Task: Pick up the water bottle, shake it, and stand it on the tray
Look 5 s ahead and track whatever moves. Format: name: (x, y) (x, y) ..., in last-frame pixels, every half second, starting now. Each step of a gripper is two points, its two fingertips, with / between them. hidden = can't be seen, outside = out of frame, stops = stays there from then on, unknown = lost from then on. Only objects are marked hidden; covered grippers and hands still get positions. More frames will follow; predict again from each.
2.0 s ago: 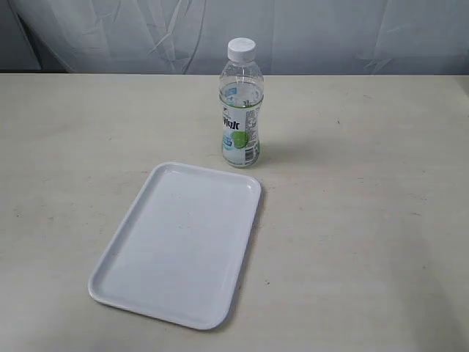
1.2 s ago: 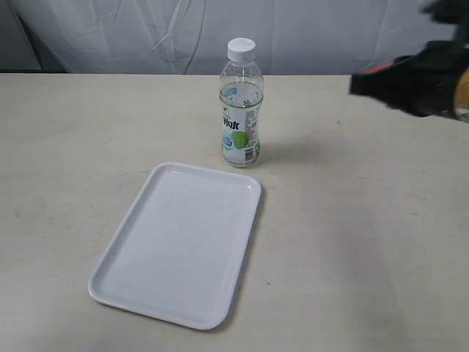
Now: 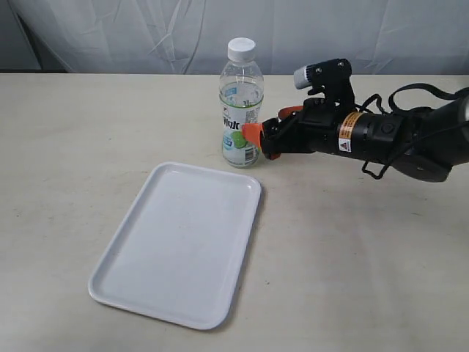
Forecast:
clear water bottle with white cap: (241, 106) (242, 101) (242, 98) (234, 97) (236, 96) (248, 84) (252, 83) (250, 88) (251, 108) (249, 125) (220, 79)
robot's right gripper: (244, 131)/(281, 116) (224, 117)/(261, 99) (227, 114)/(265, 104) (208, 106)/(246, 96) (211, 109)/(240, 104) (191, 112)/(229, 95) (203, 84)/(247, 76) (227, 115)/(269, 99) (209, 102)/(254, 86) (214, 129)/(259, 111) (198, 142)/(242, 122)

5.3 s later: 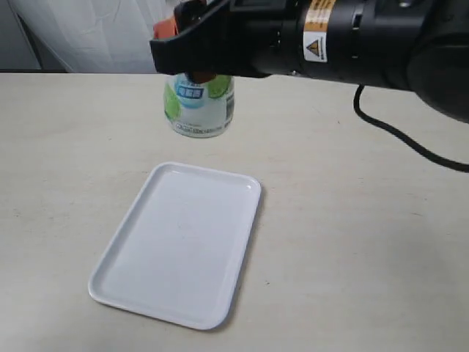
clear water bottle with white cap: (199, 43) (204, 54) (210, 65) (206, 89) (194, 136) (175, 153) (174, 160) (179, 161) (190, 159) (193, 158) (193, 158)
robot's right gripper: (158, 38)/(213, 20) (171, 111)/(217, 86) (173, 66)/(220, 63) (184, 125)/(224, 101) (165, 156)/(200, 131) (146, 172)/(177, 144) (154, 183)/(183, 154) (160, 186)/(188, 155) (163, 194)/(195, 157) (176, 211)/(219, 164) (208, 222)/(254, 173)

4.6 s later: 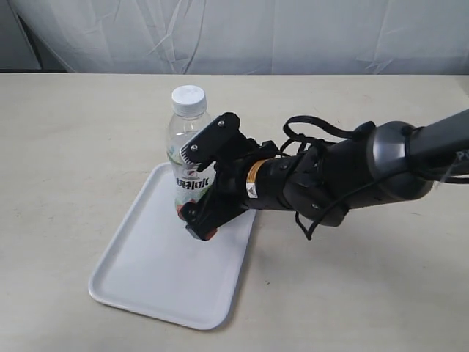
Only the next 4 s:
robot's right gripper: (181, 212)/(224, 164) (215, 223)/(264, 175) (261, 251)/(325, 207) (319, 265)/(323, 263) (423, 152)/(427, 152) outside stops

